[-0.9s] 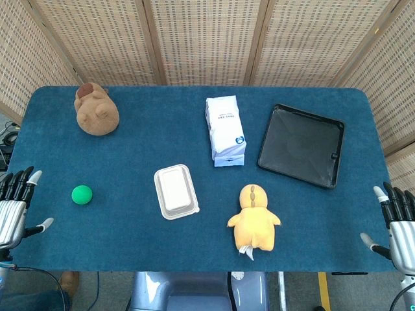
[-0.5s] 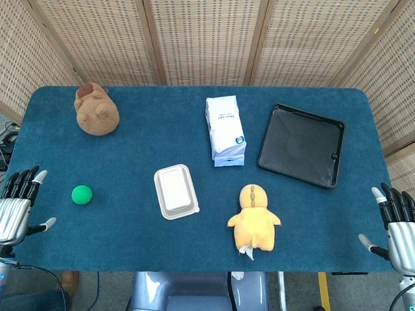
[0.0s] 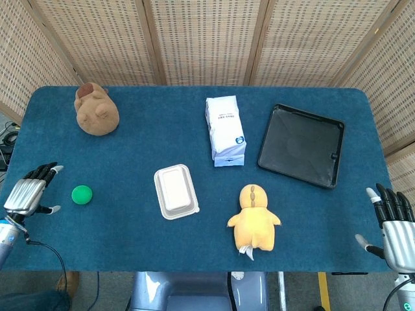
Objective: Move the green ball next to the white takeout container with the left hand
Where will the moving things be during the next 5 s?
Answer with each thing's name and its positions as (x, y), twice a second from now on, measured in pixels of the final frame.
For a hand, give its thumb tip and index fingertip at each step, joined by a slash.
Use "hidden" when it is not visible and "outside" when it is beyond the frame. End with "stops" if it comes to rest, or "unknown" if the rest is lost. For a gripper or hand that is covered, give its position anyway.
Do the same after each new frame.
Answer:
green ball: (82, 194) (82, 194) (82, 189) (102, 172) (177, 160) (211, 175) (211, 180) (204, 180) (201, 178) hidden (198, 181)
left robot hand: (60, 207)/(63, 167) (78, 206)/(84, 178) (84, 200)/(89, 178) (104, 185)/(109, 163) (175, 174)/(188, 152) (208, 186)/(221, 168) (207, 191)/(221, 174) (202, 192)/(216, 174) (200, 192)/(215, 174) (197, 188)/(215, 167) (187, 175)/(211, 148)
right robot hand: (357, 235)/(368, 189) (356, 235)/(367, 189) (357, 234)/(368, 188) (359, 232)/(371, 187) (370, 227)/(387, 183) (376, 225)/(395, 180) (380, 225)/(401, 180) (380, 224)/(400, 180) stops

